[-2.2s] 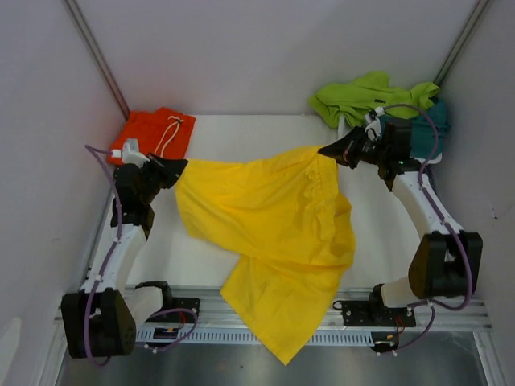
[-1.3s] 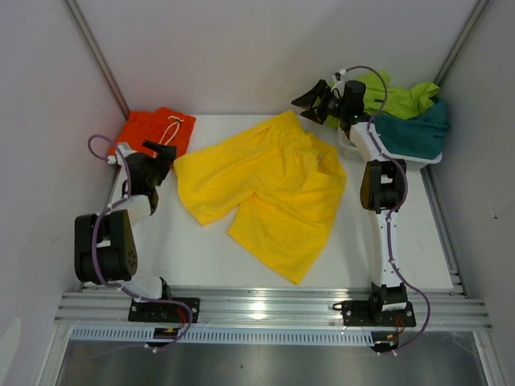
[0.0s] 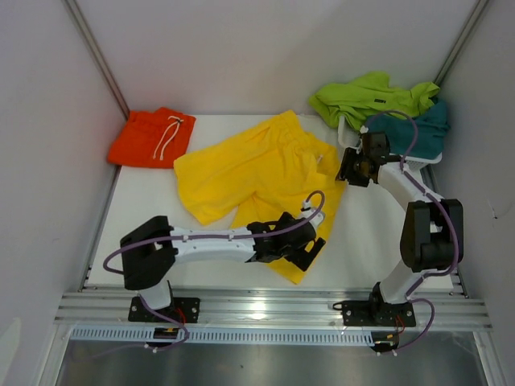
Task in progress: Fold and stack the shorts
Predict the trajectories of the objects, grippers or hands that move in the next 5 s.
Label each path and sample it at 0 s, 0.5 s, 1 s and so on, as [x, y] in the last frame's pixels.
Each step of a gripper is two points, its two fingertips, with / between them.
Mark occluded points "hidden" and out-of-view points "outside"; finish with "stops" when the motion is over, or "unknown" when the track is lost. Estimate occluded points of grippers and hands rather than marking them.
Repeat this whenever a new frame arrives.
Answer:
yellow shorts: [269, 191] [269, 191] [267, 194] [263, 203] [260, 213] [259, 215] [260, 218] [262, 223] [262, 228] stops
robot's left gripper: [287, 240]/[309, 258] [291, 257]/[310, 275] [294, 267]/[300, 274] [272, 290]/[272, 290] [255, 301]/[255, 301] [254, 305]/[254, 305] [254, 307]/[254, 307] [266, 274]/[281, 294] [275, 185]/[299, 192] [295, 162]/[316, 169] [290, 148]/[308, 154]
robot's right gripper: [337, 179]/[349, 182] [335, 185]/[343, 188] [338, 191]/[338, 191] [329, 215]/[332, 216] [324, 187]/[338, 189] [313, 186]/[330, 182] [316, 197]/[326, 193] [321, 196]/[337, 193] [323, 208]/[338, 208] [330, 212]/[346, 214] [332, 224]/[344, 226]

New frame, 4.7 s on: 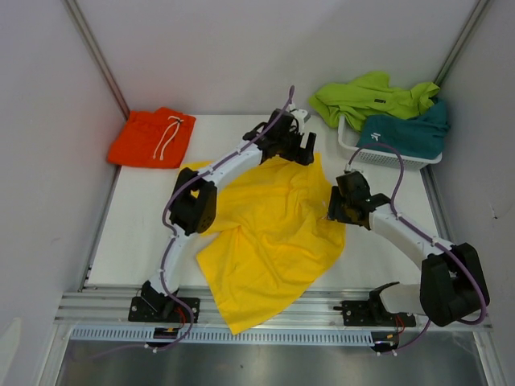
robot's left gripper: [292, 153]/[312, 161] [294, 162]/[308, 167] [302, 170]/[302, 170] [287, 162]/[287, 162] [288, 162]/[288, 162] [287, 149]/[298, 147] [303, 141]/[314, 142] [306, 149]/[317, 149] [297, 142]/[308, 141] [294, 146]/[305, 146] [292, 149]/[304, 149]
robot's right gripper: [331, 216]/[347, 218] [333, 225]/[344, 227] [338, 226]/[338, 226] [351, 225]/[351, 225] [352, 226]/[363, 234] [339, 203]/[355, 207] [325, 199]/[341, 199] [321, 202]/[333, 203] [325, 199]/[325, 199] [341, 184]/[341, 184] [327, 191]/[335, 193]

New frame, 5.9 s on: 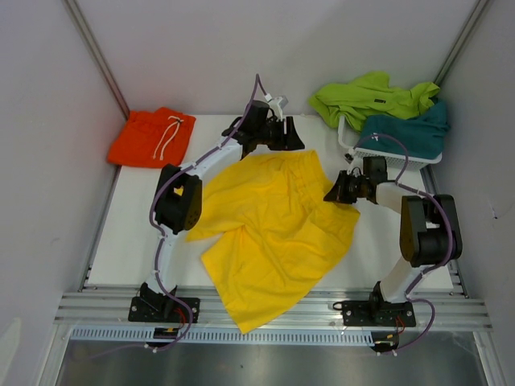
yellow shorts: [269, 232] [272, 228] [280, 221] [285, 216] [285, 216] [285, 216] [285, 216] [285, 216] [289, 227] [293, 239] [292, 233]
robot's left gripper: [292, 147]/[304, 147] [291, 147]/[303, 147] [284, 157]/[296, 157] [275, 165]/[289, 167] [263, 214]/[279, 222] [258, 252]/[273, 264] [259, 289]/[272, 310] [261, 297]/[268, 309] [271, 317]/[271, 317] [274, 337]/[274, 337] [249, 289]/[249, 289]
robot's right gripper: [325, 198]/[325, 198] [337, 188]/[337, 188] [352, 191]/[352, 191] [357, 185]/[370, 190] [369, 210]/[383, 218] [370, 212]/[371, 212] [372, 214]/[372, 214] [372, 214]/[372, 214] [379, 217]/[379, 217] [395, 228]/[395, 228] [394, 213]/[394, 213]

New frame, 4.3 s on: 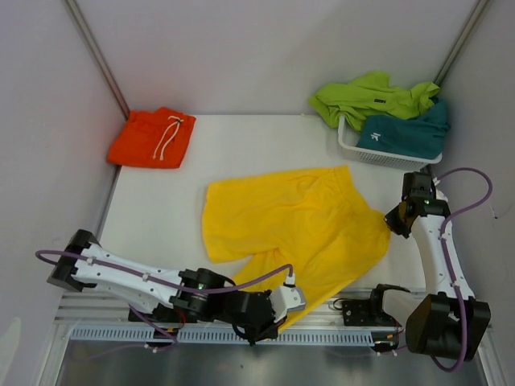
yellow shorts: [293, 238] [292, 236] [290, 226] [288, 216] [286, 202] [285, 198] [289, 211] [293, 206] [291, 193] [285, 182] [283, 186]
robot's left gripper: [277, 336]/[277, 336] [260, 313]/[260, 313] [227, 252]/[227, 252] [222, 217]/[222, 217] [228, 190]/[228, 190] [215, 208]/[215, 208] [221, 203]/[221, 203] [224, 177]/[224, 177] [220, 161]/[220, 161] [215, 149]/[215, 149] [211, 153]/[211, 153]
robot's right gripper: [392, 228]/[392, 228] [396, 221]/[396, 221] [384, 203]/[384, 203] [378, 195]/[378, 195] [377, 186]/[377, 186] [384, 196]/[384, 196] [385, 203]/[385, 203] [388, 197]/[388, 197] [383, 169]/[383, 169] [370, 152]/[370, 152] [377, 163]/[377, 163]

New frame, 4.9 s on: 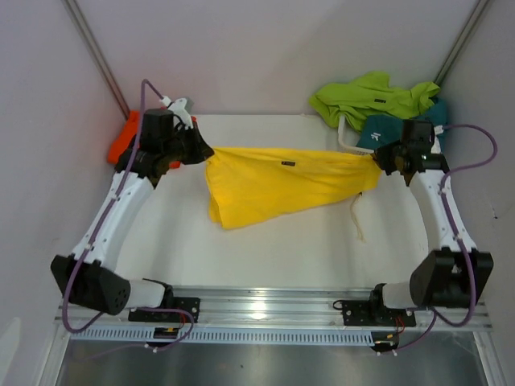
yellow shorts: [282, 182] [286, 195] [292, 209] [294, 210] [295, 211] [294, 209] [297, 206] [306, 205] [307, 205] [306, 204] [298, 202]
robot's left gripper: [212, 152]/[212, 152] [204, 176]/[204, 176] [222, 150]/[222, 150] [234, 152]/[234, 152] [238, 157]/[238, 157] [248, 154]/[248, 154] [245, 158]/[246, 158] [223, 157]/[237, 154] [236, 160]/[252, 158] [276, 172]/[291, 173] [271, 188]/[285, 187]
robot's right gripper: [374, 156]/[374, 156] [390, 196]/[390, 196] [388, 194]/[388, 194] [388, 219]/[388, 219] [385, 217]/[385, 217] [380, 220]/[380, 220] [379, 208]/[379, 208] [380, 182]/[387, 200] [388, 173]/[405, 193] [388, 199]/[404, 218] [373, 206]/[386, 219]

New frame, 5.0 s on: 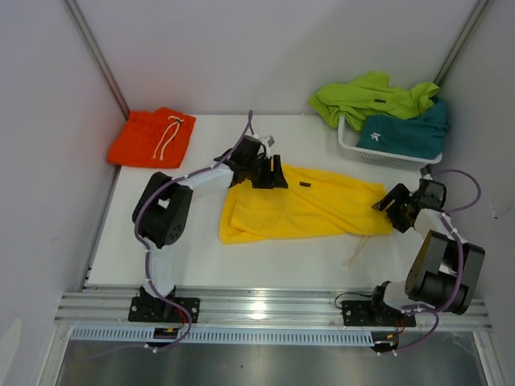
yellow shorts: [299, 202] [267, 195] [257, 192] [257, 192] [256, 192] [251, 190] [249, 191] [249, 194] [252, 197] [268, 203] [302, 195]
robot's left gripper: [274, 187]/[287, 186] [235, 181]/[248, 177] [252, 172]/[266, 171] [294, 188]/[308, 190] [298, 196]/[311, 198] [298, 200]/[310, 203] [299, 202]/[309, 205] [300, 202]/[310, 205] [299, 202]/[310, 205] [267, 183]/[282, 184] [240, 209]/[255, 208]
robot's right gripper: [374, 206]/[388, 220] [332, 209]/[346, 216] [337, 206]/[355, 219] [330, 208]/[343, 220] [325, 207]/[334, 222] [323, 204]/[328, 217] [316, 205]/[321, 215] [321, 203]/[328, 212] [322, 204]/[323, 205] [343, 204]/[344, 204] [376, 180]/[377, 180]

